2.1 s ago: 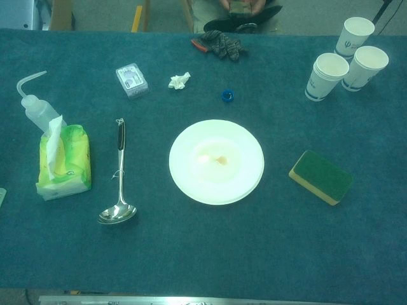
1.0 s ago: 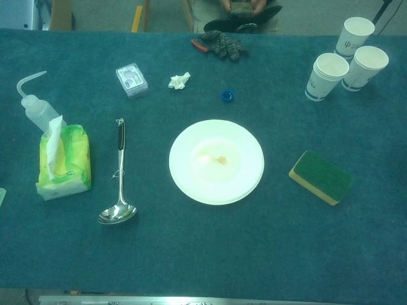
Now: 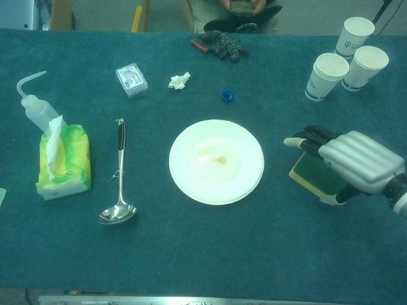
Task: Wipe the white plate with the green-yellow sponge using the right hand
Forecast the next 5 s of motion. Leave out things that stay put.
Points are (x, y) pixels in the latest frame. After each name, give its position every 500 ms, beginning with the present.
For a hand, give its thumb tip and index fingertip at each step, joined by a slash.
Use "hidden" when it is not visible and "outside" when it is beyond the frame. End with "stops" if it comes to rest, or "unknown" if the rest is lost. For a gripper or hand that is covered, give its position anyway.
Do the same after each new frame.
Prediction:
green-yellow sponge: (321, 177) (323, 175) (326, 168) (325, 162) (319, 158) (308, 152) (273, 142) (248, 143) (221, 156) (206, 159) (209, 149)
five-fingered robot hand: (321, 200)/(285, 142) (330, 200)/(295, 143) (339, 188)/(309, 135) (336, 180)/(312, 136) (331, 175)/(309, 139) (319, 169)/(299, 133) (287, 159)/(265, 125) (263, 160)/(239, 127) (237, 170)/(211, 140) (227, 170)/(196, 144) (224, 163)/(199, 133)

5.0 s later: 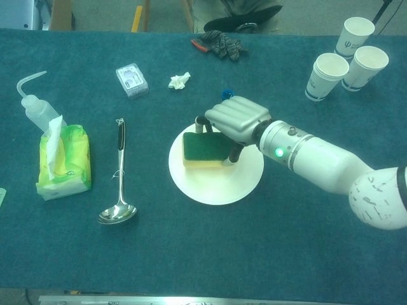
green-yellow sponge: (209, 149) (212, 154) (203, 151) (191, 154) (199, 152) (204, 150) (189, 158) (196, 157) (210, 154) (224, 150) (220, 154)
white plate: (216, 162) (216, 162) (216, 162) (215, 161) (215, 161) (216, 162) (216, 162) (217, 162) (225, 161) (231, 160) (226, 159)
five-fingered robot hand: (224, 163)/(199, 133) (234, 165)/(202, 139) (225, 162)/(193, 136) (214, 165)/(182, 139) (219, 164)/(190, 136) (221, 163)/(194, 134) (212, 170)/(180, 142) (219, 170)/(187, 142) (231, 168)/(202, 139) (240, 164)/(215, 134) (241, 167)/(210, 140)
human hand on the right: outside outside (238, 2)/(231, 4) (247, 6)/(240, 11) (247, 6)/(240, 11) (247, 6)/(241, 11) (247, 6)/(241, 11) (247, 6)/(241, 11) (246, 5)/(239, 11) (244, 5)/(236, 11) (246, 6)/(239, 13)

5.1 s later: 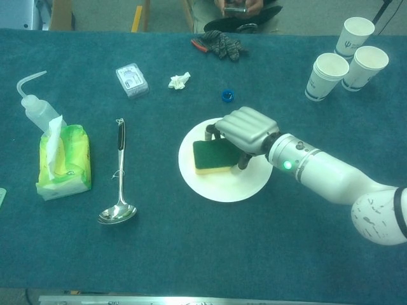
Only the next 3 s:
green-yellow sponge: (219, 155) (200, 152) (206, 152) (226, 133) (283, 144) (287, 150) (281, 152)
white plate: (226, 159) (212, 161) stops
dark smartphone: (235, 8) (235, 8) (234, 8) (233, 7) (218, 4) hidden (118, 20)
five-fingered robot hand: (241, 168)/(209, 140) (224, 165)/(191, 136) (227, 165)/(196, 136) (240, 148)/(217, 116) (298, 159)/(274, 127) (309, 159)/(281, 121) (343, 135)/(317, 84)
human hand on the left: (224, 8)/(229, 12) (224, 8)/(229, 12) (223, 7)/(228, 11) (222, 5)/(226, 11) (214, 7)/(216, 14) (155, 5)/(151, 6) (126, 15)/(113, 5)
human hand on the right: (246, 6)/(240, 13) (245, 6)/(239, 13) (245, 6)/(238, 13) (242, 4)/(235, 13) (229, 3)/(225, 7) (210, 6)/(204, 11) (206, 12)/(200, 20)

